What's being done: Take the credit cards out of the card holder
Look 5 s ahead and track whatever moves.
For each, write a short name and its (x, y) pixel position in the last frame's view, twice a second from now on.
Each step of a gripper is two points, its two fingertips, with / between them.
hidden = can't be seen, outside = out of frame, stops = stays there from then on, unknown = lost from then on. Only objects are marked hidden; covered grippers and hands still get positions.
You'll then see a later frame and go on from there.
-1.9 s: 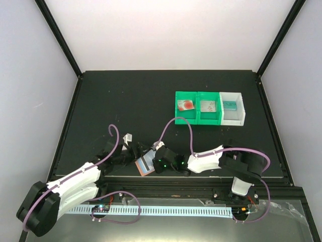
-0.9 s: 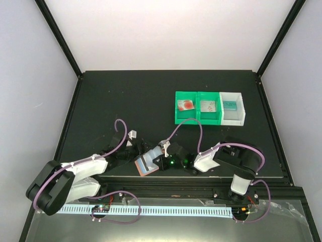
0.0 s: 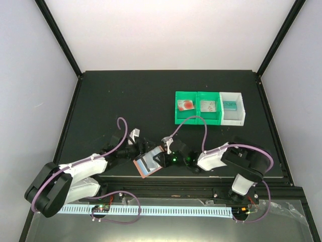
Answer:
pink card holder with blue sleeves: (150, 162) (150, 162) (151, 162) (151, 161) (152, 161) (154, 161) (154, 160) (154, 160) (154, 160) (156, 160) (158, 159)
white patterned credit card with black stripe: (148, 163) (149, 163) (149, 163) (149, 163) (150, 162) (150, 161) (151, 160) (151, 160) (150, 160) (153, 160) (155, 160)
left gripper: (156, 144)/(149, 152) (165, 146)/(159, 151) (157, 144)/(152, 151) (142, 157)/(139, 162) (139, 159)/(138, 163) (139, 158)/(138, 161) (139, 157)/(138, 161) (139, 157)/(138, 160) (139, 157)/(138, 160) (144, 156)/(143, 159) (148, 156)/(147, 158)
right gripper: (152, 157)/(154, 160) (161, 153)/(162, 156) (158, 157)/(159, 160) (151, 159)/(152, 162) (154, 159)/(155, 161) (152, 160)/(153, 162) (154, 159)/(155, 161) (155, 158)/(156, 161) (155, 157)/(155, 160) (157, 157)/(157, 160) (159, 157)/(160, 160)

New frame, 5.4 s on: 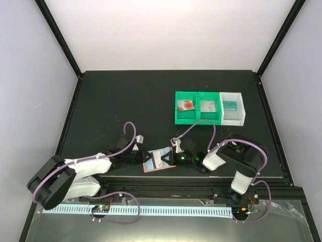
pink card holder with blue sleeves: (159, 159) (159, 159) (160, 158) (162, 156) (164, 154) (166, 154) (166, 154) (168, 153) stops
white patterned credit card with black stripe: (157, 159) (157, 159) (158, 158) (161, 155) (163, 153) (163, 154) (163, 154) (165, 153) (166, 153) (166, 151) (169, 150)
left gripper: (152, 155)/(151, 157) (151, 156)/(151, 158) (151, 156)/(150, 158) (151, 156)/(151, 158) (151, 155)/(150, 157) (149, 155)/(149, 157) (151, 153)/(151, 155) (159, 153)/(158, 155) stops
right gripper: (161, 157)/(162, 159) (159, 156)/(160, 159) (161, 154)/(162, 156) (164, 151)/(165, 154) (165, 149)/(166, 151) (165, 149)/(166, 152) (165, 149)/(166, 152) (168, 148)/(169, 151) (167, 150)/(168, 152) (168, 147)/(169, 149) (171, 146)/(172, 148)

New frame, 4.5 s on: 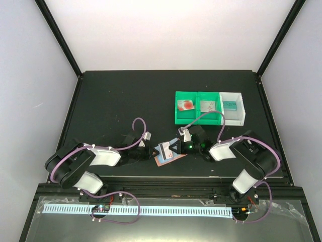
white patterned credit card with black stripe: (166, 151) (169, 150) (169, 151) (168, 152) (168, 152) (170, 150) (174, 147) (179, 141) (175, 139) (169, 146) (168, 142)
left gripper: (159, 152)/(159, 154) (160, 151)/(159, 153) (160, 151)/(159, 153) (160, 151)/(159, 153) (160, 151)/(159, 153) (160, 150)/(160, 152) (161, 150)/(160, 152) (161, 147)/(161, 149) (162, 136)/(163, 142) (161, 138)/(159, 146) (162, 142)/(162, 144)
right gripper: (169, 146)/(169, 149) (171, 145)/(172, 148) (172, 146)/(173, 149) (171, 148)/(172, 150) (171, 148)/(171, 150) (172, 146)/(173, 148) (176, 142)/(177, 145) (181, 137)/(182, 140) (176, 136)/(177, 138) (169, 144)/(170, 147) (168, 145)/(166, 150)

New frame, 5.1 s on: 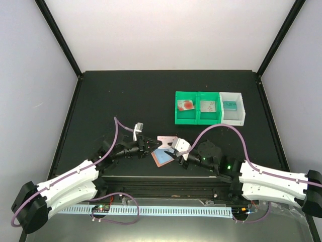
white patterned credit card with black stripe: (168, 142) (161, 139) (160, 137) (164, 133) (174, 126) (192, 114) (208, 104) stops
left gripper: (162, 142)/(162, 144) (156, 140)/(155, 142) (155, 138)/(154, 140) (156, 138)/(156, 140) (157, 139)/(157, 141) (159, 140)/(157, 143) (161, 142)/(159, 146) (162, 144)/(160, 149) (162, 143)/(160, 147) (157, 136)/(155, 141) (147, 129)/(145, 135)
right gripper: (168, 144)/(165, 152) (164, 139)/(165, 141) (166, 140)/(166, 143) (170, 137)/(170, 139) (178, 129)/(179, 132) (195, 116)/(195, 118) (208, 104)/(208, 106) (206, 103)/(206, 106) (209, 101)/(209, 104) (204, 97)/(205, 101) (200, 107)/(202, 113)

